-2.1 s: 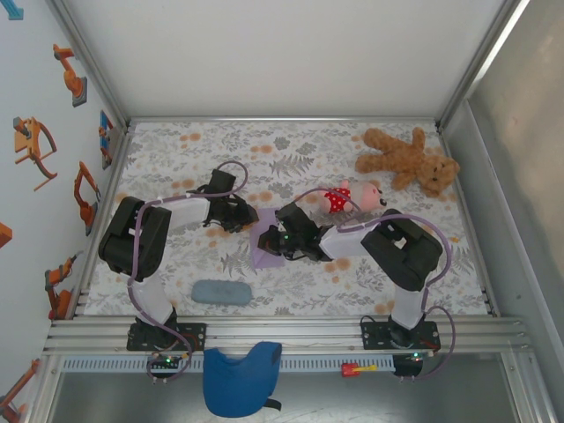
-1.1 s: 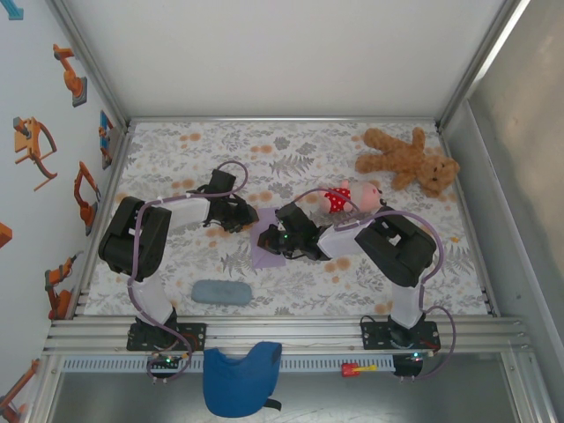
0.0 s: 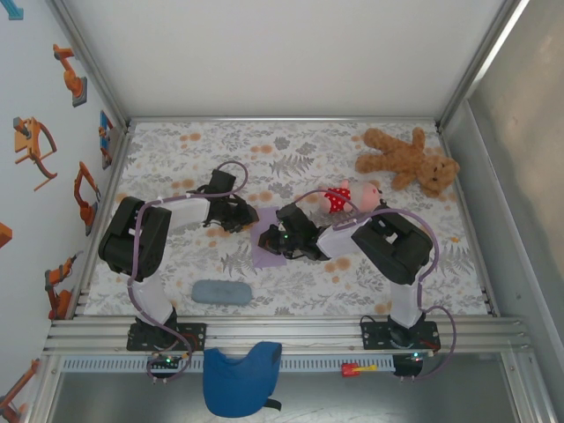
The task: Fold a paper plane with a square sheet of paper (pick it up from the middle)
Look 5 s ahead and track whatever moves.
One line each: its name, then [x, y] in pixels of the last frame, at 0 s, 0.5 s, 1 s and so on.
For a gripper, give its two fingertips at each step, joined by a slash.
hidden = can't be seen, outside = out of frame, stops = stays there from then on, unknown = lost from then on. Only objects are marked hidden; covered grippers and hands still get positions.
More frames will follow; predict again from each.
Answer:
robot's left gripper: [253, 224]/[257, 222] [251, 224]/[257, 221] [232, 207]/[238, 203] [238, 221]/[240, 220] [254, 235]/[254, 234] [255, 239]/[255, 238] [255, 238]/[255, 238] [255, 238]/[255, 238] [260, 234]/[261, 234] [263, 252]/[265, 251] [266, 251]/[267, 251]
robot's right gripper: [258, 243]/[258, 243] [258, 243]/[259, 244] [253, 239]/[259, 243] [259, 243]/[259, 243] [260, 244]/[260, 244] [260, 244]/[260, 244] [263, 236]/[264, 236] [271, 241]/[271, 241] stops

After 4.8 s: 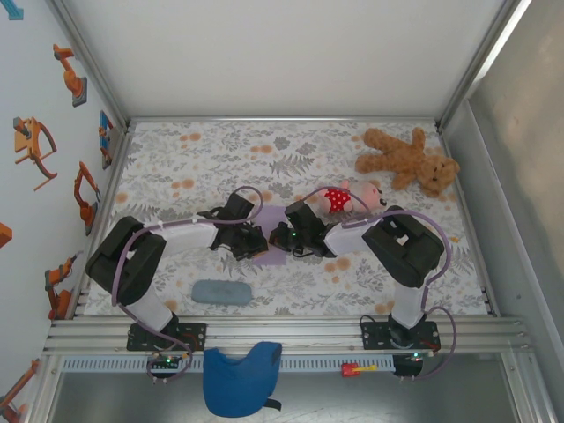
robot's left gripper: [265, 251]/[267, 251] [265, 253]/[265, 253] [260, 256]/[260, 256] [253, 261]/[254, 261] [252, 255]/[252, 255] [265, 253]/[265, 253] [262, 257]/[262, 257] [249, 264]/[249, 264] [255, 248]/[255, 248] [255, 254]/[255, 254] [255, 254]/[255, 254]

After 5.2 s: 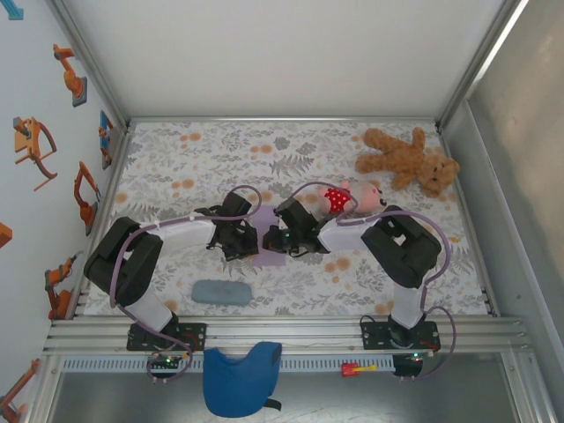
purple sheet of paper: [269, 236] [269, 236] [268, 236] [268, 236] [268, 235] [268, 234] [268, 234] [268, 233] [268, 205] [266, 187] [264, 176]
robot's left gripper: [255, 254]/[255, 254] [256, 254]/[256, 254] [255, 255]/[256, 255] [255, 231]/[262, 229] [253, 237]/[259, 235] [254, 237]/[259, 235] [254, 237]/[259, 235] [251, 233]/[258, 230] [226, 222]/[243, 209] [238, 201]/[249, 187] [249, 192]/[253, 185]
robot's right gripper: [264, 245]/[264, 245] [272, 238]/[272, 238] [291, 224]/[291, 224] [284, 228]/[293, 232] [273, 239]/[279, 243] [272, 239]/[277, 243] [270, 237]/[273, 240] [270, 236]/[270, 236] [271, 210]/[271, 210] [270, 186]/[270, 186] [269, 178]/[269, 178]

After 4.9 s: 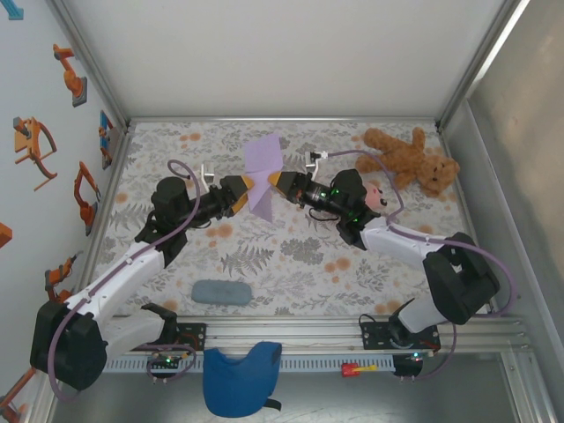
purple sheet of paper: [264, 176] [264, 175] [261, 177] [249, 185] hidden hidden hidden [244, 221] [245, 222] [259, 230] [267, 235]
robot's left gripper: [248, 194]/[253, 185] [251, 189]/[253, 186] [252, 190]/[252, 189] [240, 194]/[241, 194] [219, 208]/[220, 208] [241, 221]/[244, 222] [245, 220]/[264, 218] [193, 231]/[219, 217] [193, 235]/[218, 220] [210, 242]/[231, 228] [238, 254]/[247, 249]
robot's right gripper: [270, 178]/[270, 178] [269, 177]/[269, 177] [270, 177]/[270, 179] [291, 185]/[293, 189] [321, 193]/[328, 196] [345, 198]/[353, 201] [332, 208]/[341, 212] [260, 218]/[266, 219] [247, 224]/[252, 225] [261, 235]/[265, 235] [273, 241]/[276, 241]

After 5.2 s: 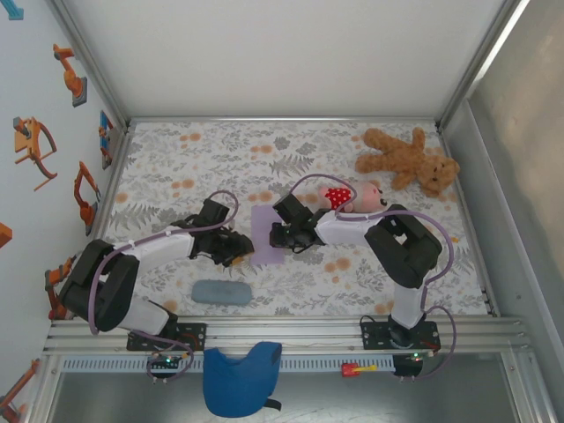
robot's left gripper: [243, 258]/[252, 253] [250, 258]/[259, 253] [255, 248]/[263, 243] [257, 242]/[262, 239] [259, 240]/[259, 240] [259, 239]/[259, 239] [259, 239]/[259, 239] [259, 239]/[259, 239] [259, 239]/[259, 239] [248, 232]/[253, 227] [261, 227]/[265, 224]
robot's right gripper: [273, 241]/[276, 241] [273, 241]/[276, 241] [274, 241]/[276, 241] [273, 241]/[276, 241] [274, 236]/[281, 236] [272, 239]/[285, 235] [256, 257]/[269, 246] [261, 252]/[270, 244] [263, 248]/[266, 246] [265, 255]/[265, 255] [256, 259]/[256, 259]

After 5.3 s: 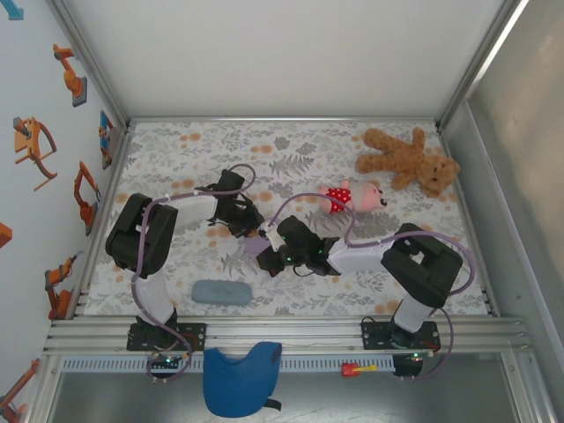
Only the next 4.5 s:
robot's left gripper: [262, 231]/[265, 229] [261, 232]/[264, 231] [261, 232]/[264, 231] [262, 232]/[265, 231] [262, 233]/[265, 231] [262, 233]/[265, 231] [256, 224]/[262, 221] [245, 243]/[250, 239] [257, 247]/[259, 246] [259, 252]/[261, 251]
robot's right gripper: [256, 260]/[256, 259] [264, 254]/[264, 254] stops

